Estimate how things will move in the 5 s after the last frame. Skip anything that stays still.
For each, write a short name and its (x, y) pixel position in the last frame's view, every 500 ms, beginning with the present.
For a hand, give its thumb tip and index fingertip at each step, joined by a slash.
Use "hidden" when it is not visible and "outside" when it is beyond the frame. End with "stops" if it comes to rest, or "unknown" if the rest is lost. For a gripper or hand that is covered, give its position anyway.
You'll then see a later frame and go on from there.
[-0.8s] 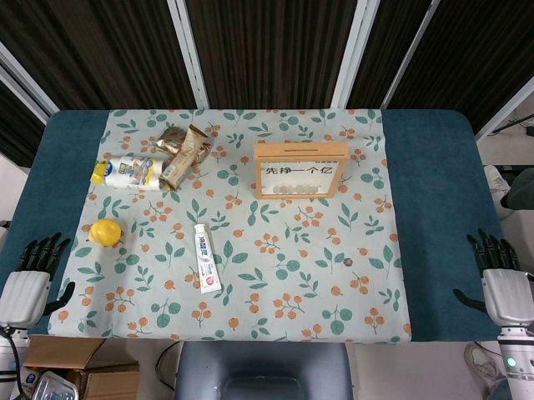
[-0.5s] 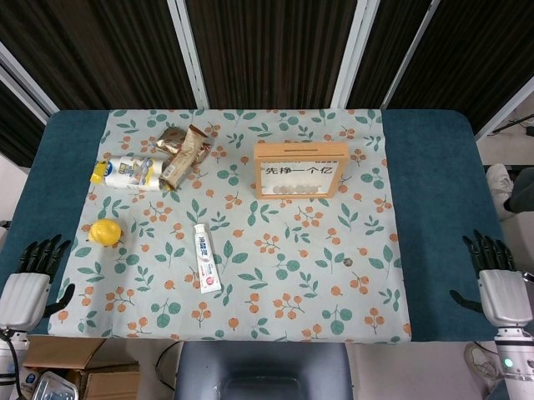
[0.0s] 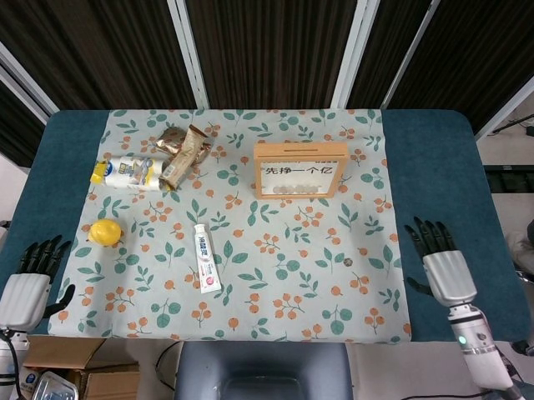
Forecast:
right robot hand: (407, 278)/(406, 225) (356, 273)/(348, 223) (352, 275)/(346, 242) (348, 274)/(344, 252) (348, 271)/(346, 257) (349, 269)/(347, 259) (349, 267)/(347, 260) (348, 266)/(346, 260) (348, 266)/(347, 260) (349, 267)/(346, 256) (347, 266)/(345, 256)

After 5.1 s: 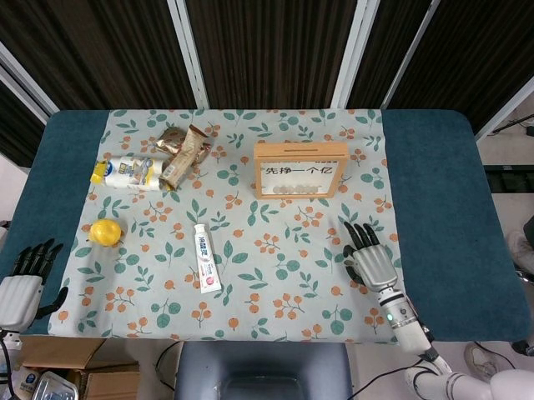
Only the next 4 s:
small silver coin: (349, 262) (349, 262) (350, 259) (345, 203) (329, 153) (306, 135) hidden hidden hidden
left robot hand: (66, 288)/(63, 244) (66, 288)/(63, 245) (65, 288)/(62, 245) (66, 286)/(62, 243) (64, 285)/(60, 242) (61, 286)/(57, 243) (58, 287)/(54, 243) (56, 287)/(50, 243) (55, 287)/(48, 243)
right robot hand: (347, 266)/(345, 256) (348, 263)/(347, 258) (348, 261)/(348, 258) (343, 205)/(344, 201) (327, 155)/(328, 151) (305, 139)/(304, 134) (304, 147)/(303, 142) stops

